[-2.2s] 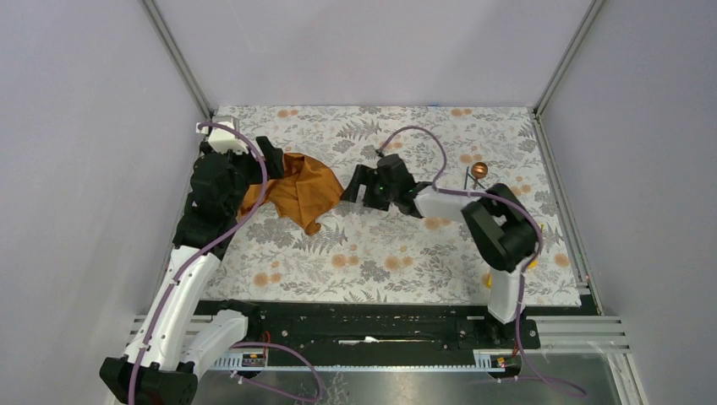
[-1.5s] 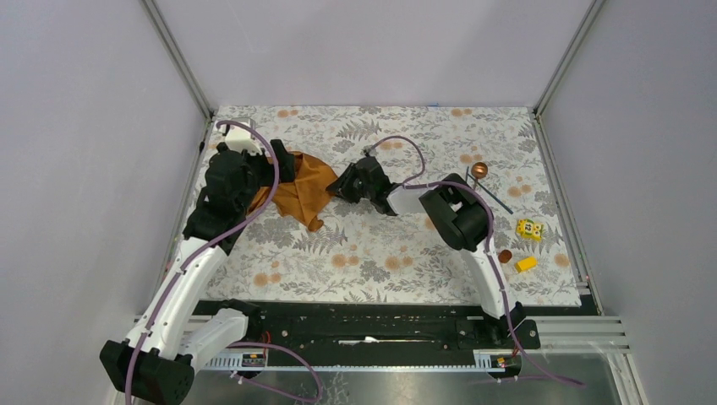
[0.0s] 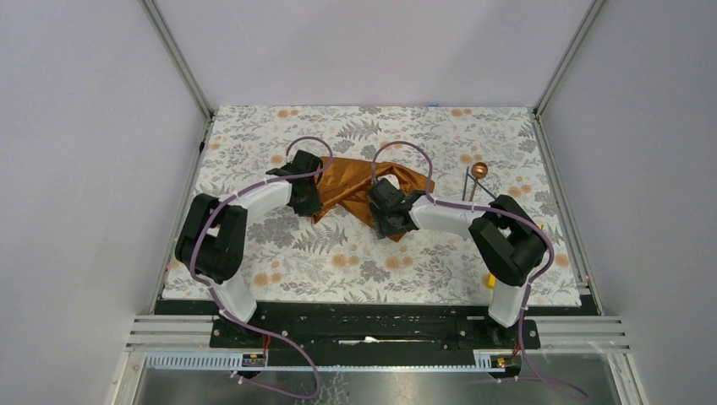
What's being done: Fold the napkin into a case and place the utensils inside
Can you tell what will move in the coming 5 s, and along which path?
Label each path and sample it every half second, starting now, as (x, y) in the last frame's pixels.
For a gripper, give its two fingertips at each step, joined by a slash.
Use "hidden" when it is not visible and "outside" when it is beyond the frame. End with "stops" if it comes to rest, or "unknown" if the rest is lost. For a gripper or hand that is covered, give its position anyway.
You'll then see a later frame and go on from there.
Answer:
orange cloth napkin: (367, 191) (346, 212) (328, 235) (329, 236) (330, 233) (334, 212) (338, 193) (332, 196) (312, 204) (306, 207) (306, 207)
robot's left gripper: (312, 213)/(316, 212) (278, 179)/(279, 179) (257, 187)/(288, 180) (286, 282)/(311, 272) (302, 287)/(319, 275) (305, 198)/(305, 198) (242, 142)/(242, 142) (258, 92)/(258, 92) (250, 166)/(275, 153) (287, 212)/(314, 200) (284, 212)/(310, 198)
robot's right gripper: (384, 233)/(401, 228) (414, 232)/(414, 232) (428, 224)/(428, 224) (424, 223)/(424, 223) (422, 219)/(422, 219) (421, 191)/(421, 191) (432, 164)/(432, 164) (402, 106)/(403, 106) (397, 158)/(423, 156) (376, 216)/(384, 218) (373, 236)/(379, 237)

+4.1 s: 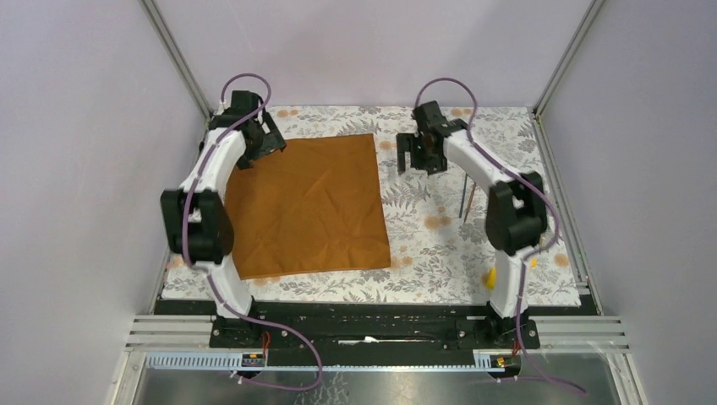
orange cloth napkin: (306, 207) (306, 207) (307, 207) (334, 203) (349, 206) stops
robot's left gripper: (253, 165)/(280, 150) (284, 220)/(311, 207) (284, 213)/(309, 198) (323, 191)/(346, 176) (327, 202)/(352, 190) (273, 234)/(297, 217) (263, 253)/(285, 233) (261, 260)/(284, 239) (259, 279)/(279, 257) (263, 286)/(272, 273) (267, 291)/(275, 278)
robot's right gripper: (400, 173)/(426, 173) (369, 231)/(376, 233) (374, 235)/(380, 237) (417, 233)/(423, 237) (426, 237)/(448, 244) (436, 254)/(452, 261) (435, 263)/(448, 269) (433, 262)/(446, 269) (438, 264)/(438, 264) stops

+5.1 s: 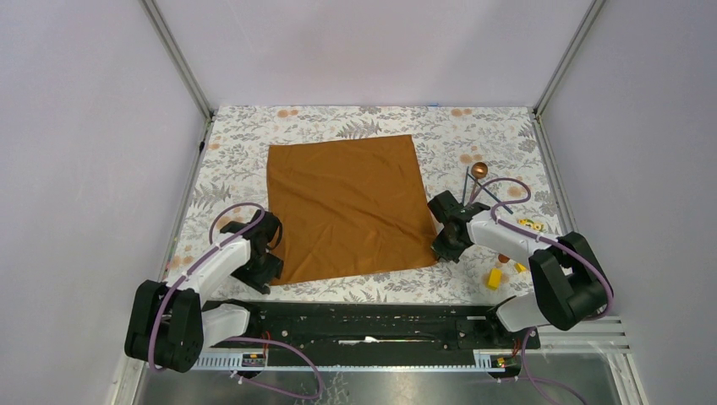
orange cloth napkin: (350, 209) (350, 207) (347, 198) (322, 189) (331, 204) (347, 211) (348, 195) (347, 196) (347, 202) stops
robot's left gripper: (266, 292)/(276, 278) (273, 281)/(276, 276) (264, 244)/(264, 244) (204, 152)/(204, 152) (191, 114)/(191, 114) (273, 134)/(273, 134) (281, 145)/(281, 145) (279, 188)/(279, 188) (270, 217)/(270, 217) (261, 215)/(261, 215) (264, 231)/(264, 231)
robot's right gripper: (439, 259)/(439, 259) (439, 258)/(439, 258) (431, 241)/(431, 241) (425, 165)/(425, 165) (454, 125)/(454, 125) (428, 132)/(428, 132) (409, 138)/(409, 138) (419, 180)/(419, 180) (424, 216)/(424, 216) (424, 219)/(424, 219) (424, 225)/(424, 225)

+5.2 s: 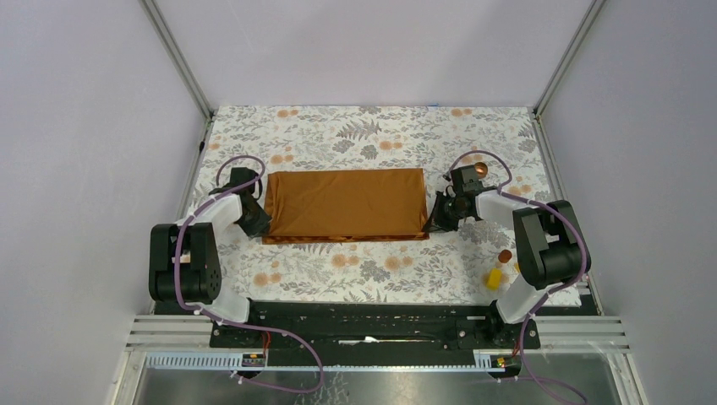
robot's left gripper: (265, 234)/(265, 234) (263, 234)/(263, 234) (262, 238)/(262, 238) (263, 240)/(263, 240) (246, 229)/(265, 212) (274, 227)/(291, 209) (282, 181)/(296, 160) (271, 180)/(287, 160) (269, 182)/(286, 162) (278, 155)/(306, 145) (284, 171)/(314, 167)
robot's right gripper: (424, 230)/(424, 230) (424, 231)/(424, 231) (425, 231)/(425, 231) (425, 234)/(425, 234) (420, 211)/(437, 216) (407, 220)/(423, 228) (394, 168)/(411, 177) (403, 164)/(420, 173) (401, 160)/(421, 169) (411, 186)/(436, 191) (412, 210)/(434, 212)

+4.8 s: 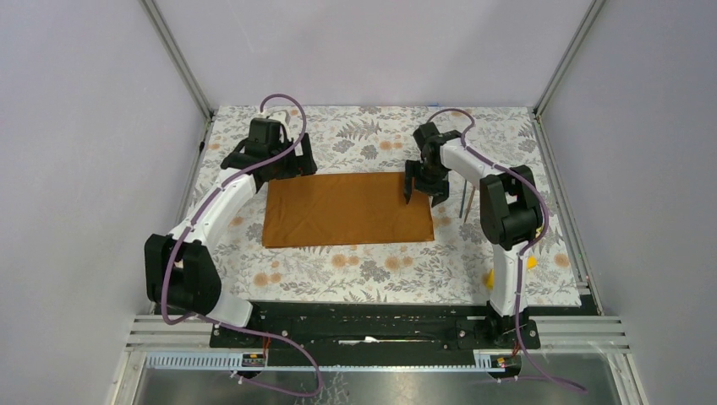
orange cloth napkin: (348, 209) (348, 209) (350, 209) (361, 209) (373, 208) (353, 211) (339, 211) (336, 210) stops
robot's left gripper: (285, 171)/(315, 167) (284, 169)/(314, 165) (283, 167)/(313, 163) (284, 168)/(314, 164) (290, 171)/(318, 166) (289, 170)/(318, 166) (271, 165)/(300, 157) (266, 165)/(295, 156) stops
robot's right gripper: (409, 203)/(432, 205) (416, 211)/(433, 212) (427, 210)/(428, 210) (435, 208)/(435, 208) (455, 203)/(455, 203) (363, 199)/(363, 199) (322, 210)/(322, 210) (310, 206)/(310, 206) (306, 203)/(306, 203) (304, 206)/(304, 206) (295, 209)/(313, 209)

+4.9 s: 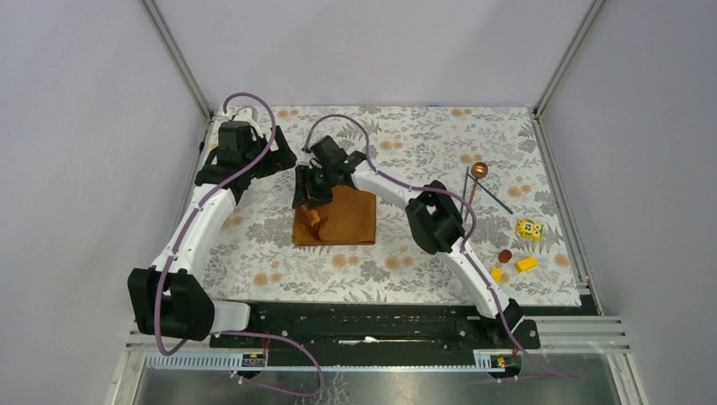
orange cloth napkin: (334, 208) (334, 208) (334, 208) (334, 208) (334, 208) (334, 208) (340, 212) (346, 217) stops
robot's left gripper: (265, 166)/(294, 156) (267, 193)/(293, 181) (275, 215)/(299, 201) (270, 215)/(296, 201) (269, 212)/(291, 200) (290, 225)/(301, 220) (294, 234)/(298, 232) (296, 245)/(314, 237) (314, 195)/(322, 189) (297, 198)/(304, 191) (306, 171)/(314, 163)
robot's right gripper: (293, 207)/(308, 207) (318, 203)/(336, 204) (320, 215)/(335, 216) (302, 219)/(313, 220) (317, 222)/(329, 224) (349, 222)/(354, 224) (368, 240)/(371, 241) (379, 225)/(389, 226) (349, 173)/(359, 179) (352, 170)/(363, 178) (350, 160)/(361, 168)

